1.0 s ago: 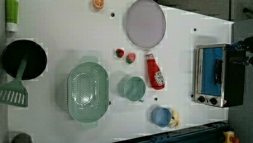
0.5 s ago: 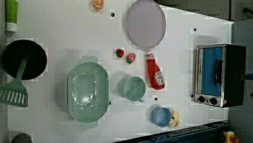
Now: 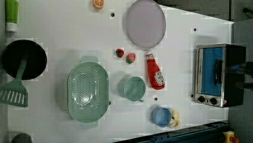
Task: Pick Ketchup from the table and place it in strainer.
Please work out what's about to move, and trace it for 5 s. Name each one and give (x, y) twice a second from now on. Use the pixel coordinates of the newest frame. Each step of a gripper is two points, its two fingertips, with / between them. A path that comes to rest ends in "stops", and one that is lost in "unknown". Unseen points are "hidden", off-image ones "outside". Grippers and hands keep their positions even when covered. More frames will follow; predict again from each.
red ketchup bottle: (155, 71) (155, 71) (155, 71) (155, 71) (155, 71) (156, 71) (164, 67) (185, 65) (148, 77) (117, 86) (102, 88)
black robot gripper: (225, 70)/(235, 85) (188, 78)/(202, 83) (178, 75)/(185, 77) (164, 76)/(170, 77) (153, 80)/(157, 81) (150, 82)/(153, 82) (157, 79)/(159, 80) (176, 80)/(179, 82) (136, 93)/(141, 95) (107, 101)/(111, 103) (99, 99)/(104, 100)

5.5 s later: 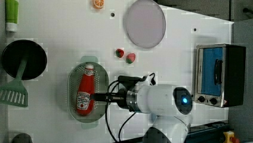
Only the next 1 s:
black robot gripper: (90, 96)/(96, 97) (120, 76)/(125, 80) (184, 62)/(199, 75)

